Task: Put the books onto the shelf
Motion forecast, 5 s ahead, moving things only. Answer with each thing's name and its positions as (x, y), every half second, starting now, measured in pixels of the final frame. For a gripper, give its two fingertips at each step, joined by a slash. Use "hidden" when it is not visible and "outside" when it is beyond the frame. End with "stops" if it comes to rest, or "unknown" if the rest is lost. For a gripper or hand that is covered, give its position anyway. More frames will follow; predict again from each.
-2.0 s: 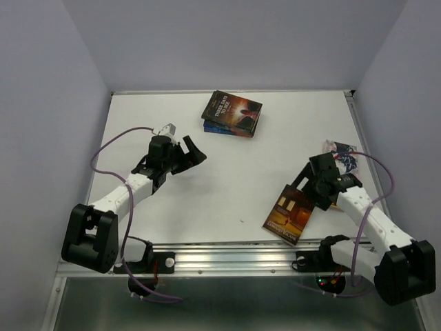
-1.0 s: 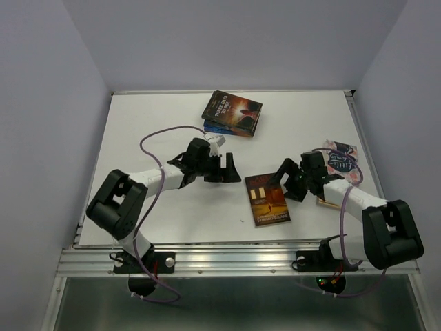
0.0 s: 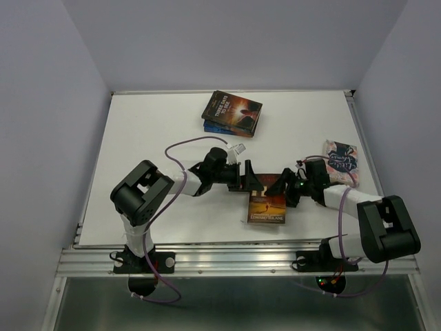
brown Edward Tulane book: (267, 199) (267, 178) (267, 157) (267, 137) (246, 104) (238, 110) stops
robot's left gripper: (251, 189)/(264, 188) (253, 194)/(264, 192) (238, 173)/(250, 172) (213, 168)/(228, 166) (199, 163)/(216, 159) (198, 166)/(214, 161) (198, 166)/(215, 161) (197, 165)/(214, 160) (198, 167)/(214, 161) (198, 165)/(214, 161) (196, 163)/(213, 159)
robot's right gripper: (262, 192)/(271, 200) (263, 198)/(269, 204) (266, 181)/(272, 185) (261, 131)/(268, 132) (242, 98)/(247, 97) (243, 94)/(260, 92) (221, 119)/(237, 106) (236, 124)/(242, 117) (240, 126)/(241, 122) (239, 124)/(242, 117) (274, 112)/(282, 110)

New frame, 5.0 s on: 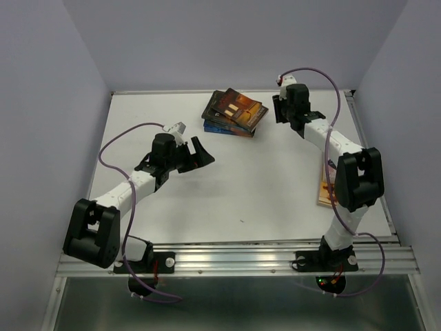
floral Little Women book: (341, 163) (341, 163) hidden hidden (340, 162) (334, 160) (321, 150) (290, 119) (244, 104) (251, 88) (237, 102)
robot's left gripper: (196, 163)/(213, 159) (193, 162)/(210, 157) (192, 162)/(210, 156) (195, 161)/(211, 156) (196, 161)/(213, 156) (198, 159)/(214, 155) (199, 159)/(214, 155) (198, 157)/(214, 153) (195, 155)/(211, 150) (194, 155)/(210, 151) (192, 157)/(208, 153)
robot's right gripper: (274, 112)/(282, 110) (263, 108)/(271, 107) (276, 113)/(296, 113) (359, 147)/(376, 164) (342, 156)/(354, 171) (336, 160)/(338, 164) (334, 146)/(336, 149) (296, 111)/(298, 111) (250, 94)/(253, 96) (257, 86)/(260, 89) (234, 100)/(244, 113)

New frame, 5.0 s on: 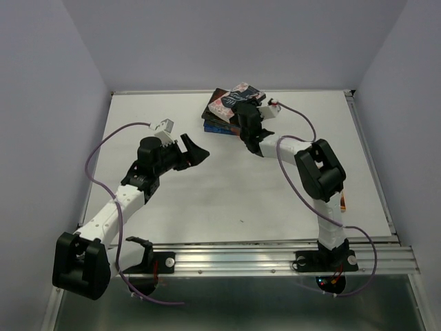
floral Little Women book: (237, 102) (235, 105) (235, 105) (235, 105) (235, 105) (235, 105) (233, 106) (232, 105) (229, 107) stops
robot's left gripper: (192, 156)/(208, 152) (191, 156)/(207, 150) (204, 141)/(219, 135) (225, 135)/(239, 131) (225, 132)/(240, 127) (225, 128)/(240, 123) (221, 128)/(232, 123) (207, 120)/(221, 115) (202, 115)/(219, 109) (189, 117)/(209, 110) (205, 127)/(223, 122)
robot's right gripper: (238, 99)/(245, 109) (233, 103)/(246, 118) (256, 87)/(275, 97) (243, 90)/(261, 92) (244, 101)/(261, 104) (244, 106)/(262, 106) (245, 111)/(261, 106) (238, 130)/(253, 123) (233, 129)/(249, 123) (248, 133)/(268, 131) (308, 140)/(329, 151)

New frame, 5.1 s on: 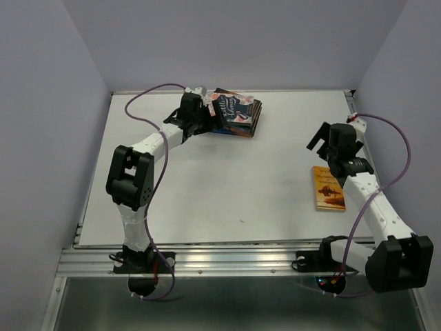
orange paperback book: (329, 188) (329, 188) (329, 188) (303, 185) (286, 183) (284, 182) (282, 184) (280, 186) (281, 180) (277, 177) (274, 171)
robot's left gripper: (208, 128)/(227, 123) (212, 114)/(230, 109) (214, 116)/(232, 111) (219, 147)/(237, 145) (211, 158)/(230, 155) (244, 189)/(261, 194) (255, 197)/(272, 205) (253, 189)/(264, 193) (258, 169)/(261, 170) (249, 160)/(252, 161) (239, 158)/(247, 159)
robot's right gripper: (315, 140)/(336, 153) (327, 147)/(348, 161) (339, 164)/(356, 181) (309, 173)/(323, 190) (277, 180)/(292, 191) (288, 159)/(308, 165) (278, 158)/(296, 163) (279, 165)/(294, 170) (282, 175)/(299, 181) (286, 174)/(299, 178) (288, 176)/(288, 176)

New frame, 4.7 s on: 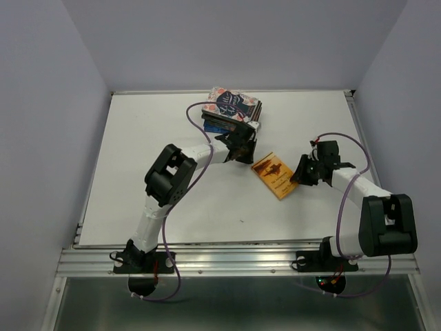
orange paperback book: (276, 176) (273, 168) (271, 163) (270, 162) (273, 167) (271, 163) (271, 168) (270, 168) (268, 168) stops
robot's left gripper: (249, 160)/(252, 161) (228, 147)/(245, 147) (240, 166)/(254, 164) (248, 173)/(261, 168) (255, 173)/(265, 165) (258, 171)/(266, 162) (262, 166)/(263, 165) (257, 166)/(260, 163) stops
robot's right gripper: (289, 178)/(292, 179) (284, 167)/(284, 167) (276, 159)/(276, 159) (275, 156)/(275, 156) (274, 163)/(274, 163) (275, 158)/(275, 158) (275, 167)/(275, 167) (278, 170)/(285, 187) (278, 186)/(283, 204) (278, 178)/(280, 195) (277, 179)/(279, 197)

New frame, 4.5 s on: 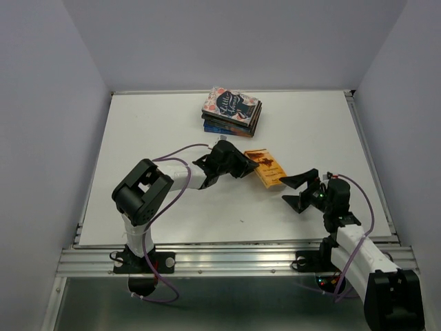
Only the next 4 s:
orange paperback book: (266, 168) (266, 169) (265, 170) (265, 170) (256, 144) (248, 117) (238, 102) (234, 104) (234, 105)
robot's left gripper: (254, 167)/(257, 164) (255, 168)/(257, 164) (255, 168)/(258, 165) (253, 168)/(256, 165) (248, 170)/(264, 159) (199, 142)/(217, 132) (164, 142)/(183, 128) (158, 142)/(177, 128) (152, 144)/(170, 129)
robot's right gripper: (278, 178)/(280, 195) (277, 179)/(279, 197) (272, 176)/(274, 195) (274, 179)/(274, 181) (281, 156)/(283, 158) (274, 114)/(277, 114) (250, 100)/(251, 99) (244, 102)/(254, 101) (267, 92)/(285, 96)

